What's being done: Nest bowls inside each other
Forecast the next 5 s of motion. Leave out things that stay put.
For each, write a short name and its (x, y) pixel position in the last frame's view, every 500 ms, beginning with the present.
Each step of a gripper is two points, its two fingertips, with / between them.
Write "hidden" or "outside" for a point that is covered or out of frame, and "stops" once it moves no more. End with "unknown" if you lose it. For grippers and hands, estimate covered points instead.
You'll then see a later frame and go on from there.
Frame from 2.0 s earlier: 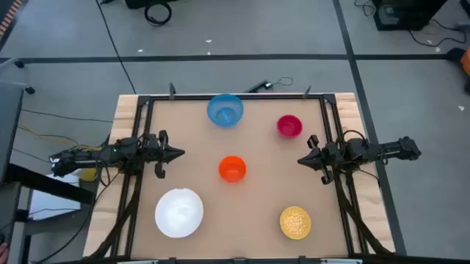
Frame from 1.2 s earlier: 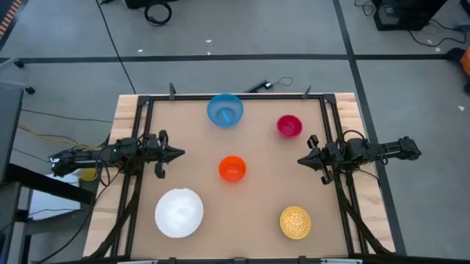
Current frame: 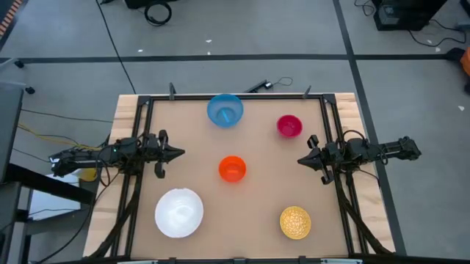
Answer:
blue bowl: (225, 111) (225, 111) (225, 111) (225, 111) (225, 111) (225, 111) (218, 129) (209, 152) (195, 176) (180, 200) (179, 210)
robot's left gripper: (184, 152)/(184, 152) (184, 143)/(184, 143) (191, 139)/(191, 139) (194, 127)/(194, 127) (192, 127)/(193, 127) (187, 134)/(191, 136) (187, 135)/(191, 137) (185, 118)/(189, 120) (178, 104)/(182, 106) (180, 112)/(184, 114) (179, 116)/(183, 118)
robot's right gripper: (298, 162)/(298, 161) (297, 157)/(297, 156) (313, 117)/(313, 117) (298, 127)/(298, 127) (264, 127)/(266, 126) (243, 98)/(250, 96) (237, 111)/(241, 110) (221, 133)/(221, 133) (192, 164)/(192, 164) (185, 188)/(185, 184) (196, 168)/(199, 161)

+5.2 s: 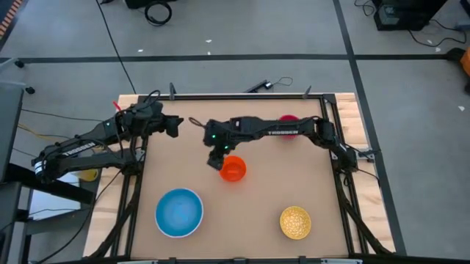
orange bowl: (232, 169) (230, 173) (226, 183) (227, 182) (223, 180) (203, 180) (192, 191) (186, 202) (181, 211) stops
robot's left gripper: (179, 117)/(183, 119) (185, 130)/(189, 133) (190, 136)/(195, 139) (192, 141)/(197, 144) (196, 150)/(200, 152) (192, 158)/(195, 162) (186, 157)/(189, 162) (187, 156)/(190, 160) (187, 154)/(189, 158) (194, 149)/(197, 153) (211, 152)/(214, 156)
robot's right gripper: (210, 161)/(214, 153) (238, 158)/(242, 151) (234, 162)/(237, 157) (229, 173)/(231, 168) (229, 170)/(229, 169) (208, 173)/(208, 172) (202, 177)/(202, 177) (186, 195)/(186, 195) (188, 197)/(193, 188) (232, 154)/(238, 144) (270, 191)/(272, 182)

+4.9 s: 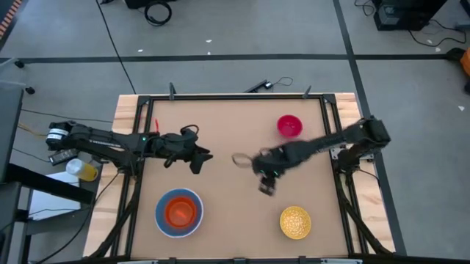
yellow patterned bowl: (295, 222) (295, 222) (270, 216) (233, 212) (199, 211) (179, 210) stops
robot's left gripper: (209, 151)/(212, 156) (212, 152)/(215, 157) (213, 158)/(215, 162) (207, 155)/(209, 159) (184, 142)/(187, 145) (182, 142)/(186, 145) (181, 138)/(185, 141) stops
robot's right gripper: (264, 185)/(267, 176) (292, 213)/(295, 203) (278, 213)/(279, 212) (216, 180)/(216, 179) (183, 194)/(183, 193) (191, 188)/(195, 177) (239, 134)/(245, 125) (288, 120)/(296, 116) (292, 128)/(297, 126) (284, 117)/(288, 115) (293, 123)/(302, 120)

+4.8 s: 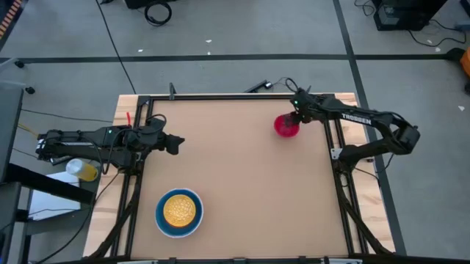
pink bowl: (286, 125) (272, 134) (243, 158) (204, 189) (183, 206) (179, 210) stops
robot's left gripper: (180, 138)/(184, 139) (180, 138)/(184, 139) (181, 138)/(184, 140) (182, 142)/(184, 144) (182, 146)/(185, 148) (182, 145)/(185, 148) (184, 134)/(184, 137) (177, 148)/(177, 149) (184, 157)/(184, 158) (184, 154)/(184, 155) (184, 147)/(184, 147)
robot's right gripper: (292, 118)/(300, 116) (284, 132)/(287, 131) (249, 150)/(249, 150) (203, 181)/(203, 181) (185, 199)/(186, 196) (194, 179)/(200, 170) (231, 143)/(231, 141) (274, 157)/(273, 157) (287, 157)/(287, 157) (295, 156)/(295, 156) (296, 160)/(295, 159)

